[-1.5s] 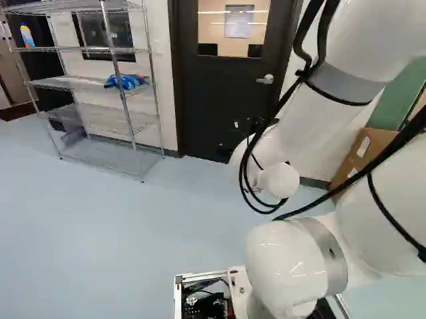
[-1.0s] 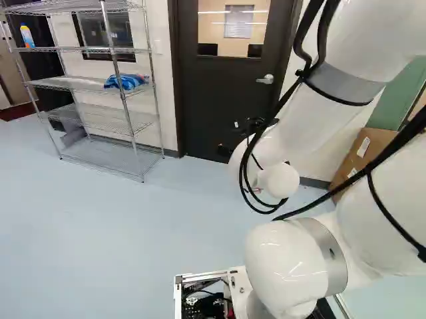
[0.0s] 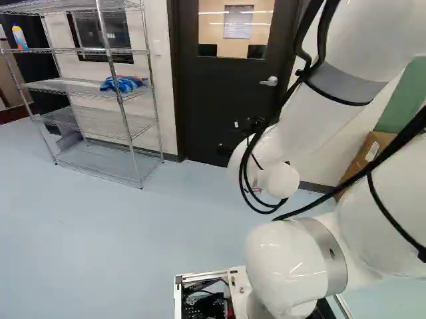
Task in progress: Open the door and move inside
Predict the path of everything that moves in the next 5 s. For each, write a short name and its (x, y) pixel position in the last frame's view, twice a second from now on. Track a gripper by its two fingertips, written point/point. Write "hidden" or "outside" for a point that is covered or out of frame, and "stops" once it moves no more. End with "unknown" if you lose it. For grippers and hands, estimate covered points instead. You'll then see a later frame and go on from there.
dark door with window: (228, 84) (221, 86) (214, 88) (206, 90) (186, 93) (162, 98) (141, 105) (122, 113) (125, 118) stops

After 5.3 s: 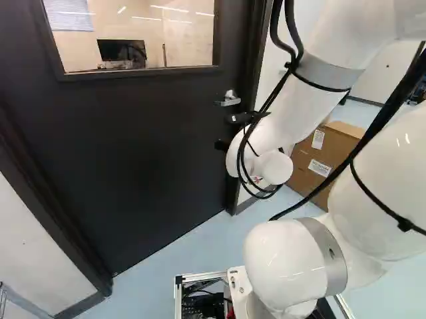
robot's right gripper: (219, 140)/(247, 138) (216, 132)/(243, 128) (215, 127)/(241, 119) (213, 122)/(238, 111) (212, 118)/(235, 103) (212, 112)/(233, 95) (211, 109)/(231, 93) (208, 111)/(227, 96) (207, 118)/(226, 103) (207, 125)/(225, 111) (206, 131)/(224, 118)

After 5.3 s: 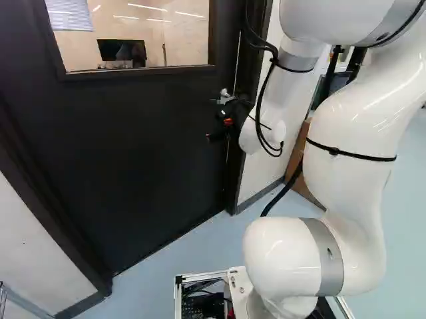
dark door with window: (124, 120) (124, 120) (124, 120) (123, 119) (122, 119) (120, 119) (118, 118) (115, 118) (112, 117) (110, 116) (106, 116)
robot's right gripper: (206, 135)/(224, 122) (205, 132)/(223, 119) (204, 128)/(221, 115) (203, 126)/(220, 113) (201, 124)/(217, 111) (197, 122)/(213, 110) (193, 120)/(208, 108) (188, 119)/(202, 106) (183, 117)/(197, 104) (177, 116)/(190, 103) (172, 114)/(185, 101)

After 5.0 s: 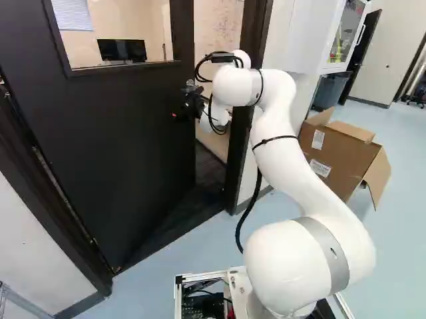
robot's right gripper: (172, 114)/(185, 101) (172, 114)/(185, 101) (172, 115)/(185, 102) (172, 115)/(186, 103) (174, 116)/(190, 104) (179, 115)/(197, 106) (186, 115)/(206, 108) (194, 116)/(216, 112) (203, 119)/(227, 118) (210, 124)/(235, 124) (218, 128)/(244, 130)

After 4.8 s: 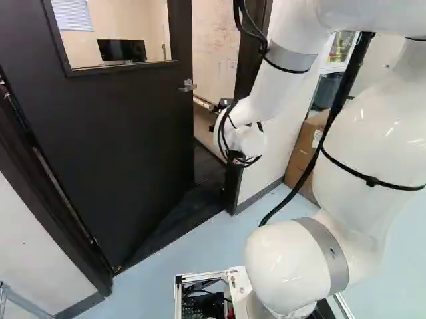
dark door with window: (106, 116) (106, 116) (106, 116) (106, 116) (116, 116) (138, 117) (154, 118) (160, 120) (165, 122) (168, 123) (169, 124)
robot's right gripper: (215, 126)/(241, 128) (222, 130)/(249, 132) (226, 132)/(253, 135) stops

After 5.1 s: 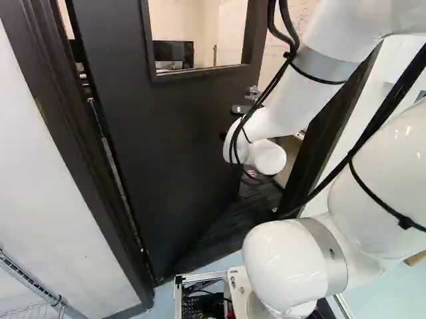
dark door with window: (169, 124) (169, 124) (169, 124) (169, 124) (169, 124) (168, 124) (167, 123) (166, 123) (162, 123) (158, 122) (154, 122)
robot's right gripper: (226, 132)/(253, 135) (224, 132)/(252, 135) (222, 131)/(250, 134) (221, 130)/(248, 134) (220, 129)/(247, 135) (215, 129)/(242, 135) (209, 127)/(236, 132) (203, 126)/(230, 130) (196, 126)/(223, 130) (190, 125)/(217, 129) (185, 124)/(212, 128)

